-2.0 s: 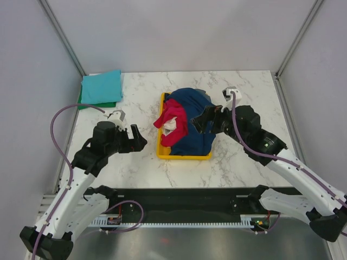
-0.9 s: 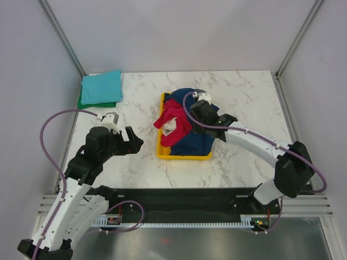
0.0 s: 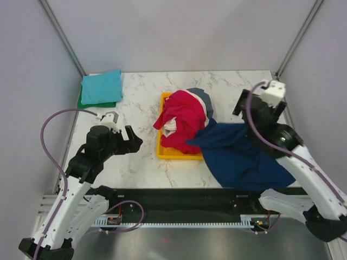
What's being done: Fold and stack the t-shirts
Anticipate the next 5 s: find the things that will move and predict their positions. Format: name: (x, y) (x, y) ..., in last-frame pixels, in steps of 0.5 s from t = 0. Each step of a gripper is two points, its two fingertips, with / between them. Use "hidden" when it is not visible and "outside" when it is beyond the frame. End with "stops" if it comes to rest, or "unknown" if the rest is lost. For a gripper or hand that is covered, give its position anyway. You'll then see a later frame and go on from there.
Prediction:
navy Mickey Mouse t-shirt: (241, 154) (240, 161) (240, 161) (240, 161) (242, 159) (242, 159) (242, 159) (242, 159) (242, 159) (238, 158) (219, 147)
yellow bin of clothes: (185, 126) (185, 126) (182, 125) (184, 112) (242, 91) (250, 90) (256, 90) (272, 91) stops
robot's right gripper: (244, 101)/(267, 109) (208, 110)/(227, 113) (198, 116)/(208, 116) (200, 101)/(200, 101) (260, 78)/(261, 79) (244, 68)/(259, 74) (210, 92)/(222, 95) (234, 96)/(247, 99) (224, 110)/(238, 113) (222, 128)/(223, 128) (184, 82)/(184, 82)

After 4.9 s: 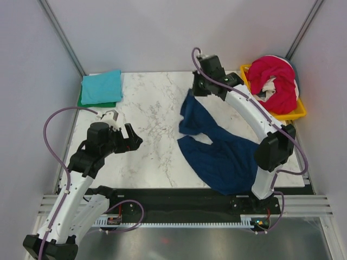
navy Mickey Mouse t-shirt: (221, 150) (203, 128) (201, 133) (201, 133) (201, 133) (201, 133) (197, 131) (196, 132) (197, 132) (196, 132) (196, 129)
robot's left gripper: (125, 142)/(141, 140) (124, 142)/(140, 139) (126, 142)/(142, 139) (144, 127)/(157, 122) (163, 121)/(177, 118) (176, 120)/(176, 120) (167, 92)/(167, 92) (165, 103)/(165, 103) (165, 104)/(165, 104) (164, 104)/(164, 104) (154, 97)/(154, 97)
robot's right gripper: (192, 94)/(192, 94) (237, 93)/(242, 95) (239, 125)/(256, 134) (232, 127)/(248, 134) (229, 132)/(245, 138) (229, 133)/(245, 139) (237, 144)/(251, 153) (243, 148)/(250, 153) (247, 146)/(249, 148) (249, 143)/(249, 143) (252, 127)/(252, 127)

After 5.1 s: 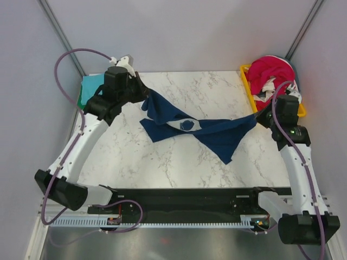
navy Mickey Mouse t-shirt: (196, 126) (181, 112) (179, 143) (178, 160) (178, 160) (178, 160) (175, 145) (174, 121) (188, 127) (181, 125) (179, 118)
robot's left gripper: (150, 90)/(150, 90) (100, 65)/(100, 65) (135, 140)/(135, 140) (133, 142)/(133, 142) (132, 142)/(132, 142) (132, 142)/(132, 142) (122, 119)/(122, 119) (85, 110)/(85, 110) (79, 68)/(79, 68) (129, 124)/(143, 117) (136, 125)/(150, 120)
robot's right gripper: (257, 114)/(257, 114) (292, 105)/(292, 105) (245, 136)/(259, 146) (187, 103)/(201, 104) (172, 107)/(183, 106) (181, 111)/(182, 111) (198, 94)/(198, 94) (290, 101)/(290, 101) (318, 73)/(318, 73) (233, 117)/(251, 118) (227, 121)/(245, 125)

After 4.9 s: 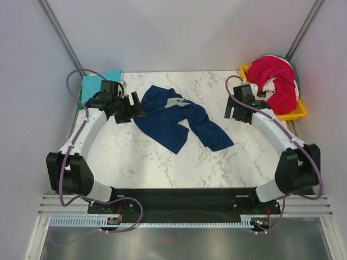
navy Mickey Mouse t-shirt: (179, 118) (179, 118) (179, 117) (177, 114) (176, 112) (176, 112) (177, 112) (184, 120) (192, 133) (193, 137) (193, 137)
robot's left gripper: (132, 120)/(146, 115) (161, 145)/(175, 143) (177, 140)/(177, 140) (110, 125)/(110, 125) (124, 138)/(127, 136) (124, 136)/(126, 135) (125, 135)/(125, 135) (123, 130)/(123, 130) (129, 158)/(133, 155) (124, 147)/(131, 145) (122, 143)/(128, 140)
robot's right gripper: (231, 115)/(249, 119) (220, 142)/(236, 146) (226, 136)/(226, 136) (245, 90)/(245, 90) (227, 105)/(241, 110) (214, 124)/(224, 128) (216, 128)/(216, 128) (258, 125)/(258, 125) (263, 135)/(276, 150) (230, 115)/(243, 124) (172, 105)/(185, 109)

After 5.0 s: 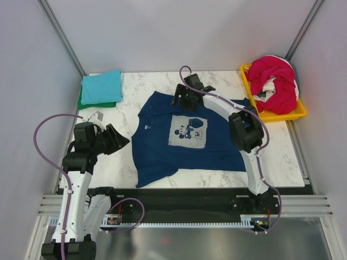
robot's right gripper: (172, 105)/(185, 109) (171, 106)/(182, 110) (174, 112)/(185, 116) (169, 107)/(178, 111) (173, 112)/(179, 114) (167, 107)/(179, 108) (173, 112)/(179, 111) (177, 110)/(177, 110) (183, 60)/(197, 64) (169, 77)/(184, 78) (164, 85)/(175, 86)

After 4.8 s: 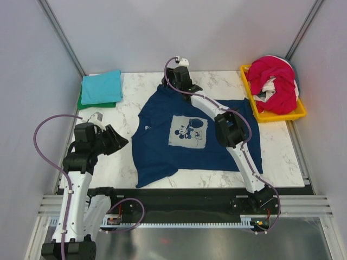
navy Mickey Mouse t-shirt: (192, 135) (192, 135) (192, 135) (192, 135) (192, 134) (182, 120) (181, 118) stops
robot's left gripper: (122, 143)/(127, 140) (123, 144)/(128, 141) (123, 143)/(128, 140) (152, 123)/(157, 121) (160, 114)/(165, 112) (137, 98)/(141, 94) (134, 93)/(141, 89) (134, 163)/(141, 160) (137, 176)/(144, 171) (141, 166)/(141, 166) (143, 145)/(143, 145)
robot's right gripper: (163, 80)/(173, 81) (161, 82)/(171, 85) (158, 61)/(171, 64) (221, 77)/(239, 83) (215, 113)/(231, 115) (200, 91)/(214, 93) (196, 83)/(212, 85) (229, 128)/(244, 137) (232, 140)/(245, 150) (233, 138)/(245, 149) (237, 133)/(248, 145)

